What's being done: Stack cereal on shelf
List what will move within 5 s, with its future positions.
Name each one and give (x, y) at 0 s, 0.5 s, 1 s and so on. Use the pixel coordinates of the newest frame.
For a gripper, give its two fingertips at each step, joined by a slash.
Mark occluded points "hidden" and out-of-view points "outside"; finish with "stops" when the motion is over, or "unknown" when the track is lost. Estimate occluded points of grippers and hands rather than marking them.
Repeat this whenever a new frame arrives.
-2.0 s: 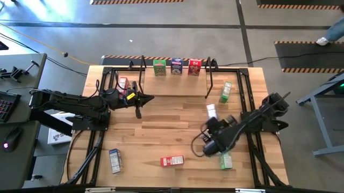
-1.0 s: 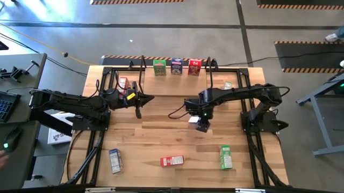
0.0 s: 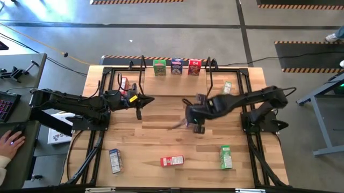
blue cereal box: (191, 121) (191, 121) (191, 121) (191, 121) (191, 121) (190, 120) (189, 117) (189, 117) (188, 117) (188, 117) (185, 113)
robot's right gripper: (192, 118)/(192, 113) (189, 123)/(189, 122) (193, 125)/(195, 117) (191, 124)/(192, 112) (193, 123)/(193, 113) (193, 123)/(194, 116) (185, 108)/(185, 101) (191, 114)/(193, 104) (188, 118)/(190, 108) (190, 118)/(192, 109) (190, 120)/(191, 114)

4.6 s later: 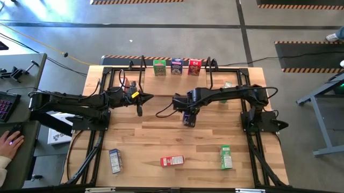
blue cereal box: (188, 117) (185, 112) (180, 100) (175, 81) (176, 79) stops
robot's right gripper: (189, 119)/(191, 110) (190, 120)/(191, 114) (181, 102)/(181, 95) (177, 81)/(177, 75) (176, 81)/(176, 75) (176, 81)/(176, 73) (176, 80)/(177, 73) (176, 77)/(177, 69) (178, 81)/(178, 77) (170, 88)/(170, 88) (171, 88)/(171, 88)

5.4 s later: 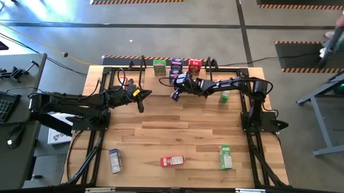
robot's right gripper: (172, 84)/(172, 84) (174, 81)/(174, 81) (178, 85)/(178, 85) (179, 80)/(179, 80) (181, 82)/(181, 82) (180, 79)/(180, 79) (183, 83)/(183, 83) (181, 79)/(181, 79) (175, 82)/(175, 82) (174, 77)/(174, 77) (171, 81)/(171, 81)

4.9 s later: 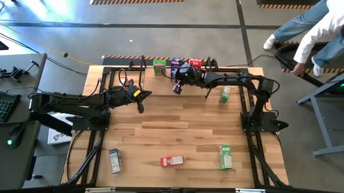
robot's left gripper: (152, 92)/(152, 92) (153, 94)/(153, 94) (153, 95)/(153, 95) (154, 101)/(154, 101) stops
robot's right gripper: (172, 78)/(172, 78) (179, 107)/(179, 107) (209, 109)/(211, 108) (212, 101)/(222, 101) (217, 99)/(227, 100) (220, 97)/(229, 99) (222, 95)/(231, 97) (224, 91)/(233, 94) (225, 95)/(234, 97) (222, 93)/(232, 95) (221, 89)/(230, 92)

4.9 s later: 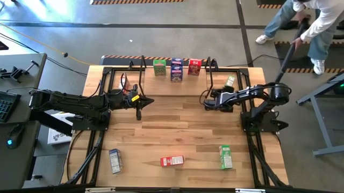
green cereal box: (228, 86) (228, 86) (229, 87) (229, 90) (222, 101) (215, 111) (210, 120) hidden hidden hidden hidden
robot's right gripper: (222, 89)/(231, 92) (223, 87)/(232, 90) (225, 87)/(231, 90) (227, 94)/(233, 95) (216, 108)/(221, 105) (212, 122)/(214, 117) (200, 120)/(204, 112) (207, 120)/(210, 111) (211, 123)/(215, 114) (210, 123)/(215, 113) (207, 123)/(211, 114)

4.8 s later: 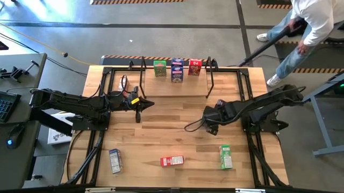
green cereal box: hidden hidden hidden (177, 100) (161, 88) (160, 86) (161, 84) stops
robot's left gripper: (155, 104)/(155, 104) (154, 103)/(154, 103) (149, 100)/(149, 100) (146, 98)/(146, 98) (146, 98)/(146, 98) (146, 98)/(146, 98) (146, 98)/(146, 98) (146, 102)/(146, 102) (151, 108)/(151, 109) (165, 100)/(165, 100) (164, 89)/(164, 89)
robot's right gripper: (209, 123)/(213, 113) (206, 124)/(209, 116) (201, 121)/(203, 116) (178, 103)/(179, 98) (162, 88)/(163, 84) (161, 87)/(161, 81) (158, 84)/(158, 77) (163, 90)/(163, 86) (169, 99)/(169, 99) (183, 101)/(183, 101) (184, 101)/(184, 101)

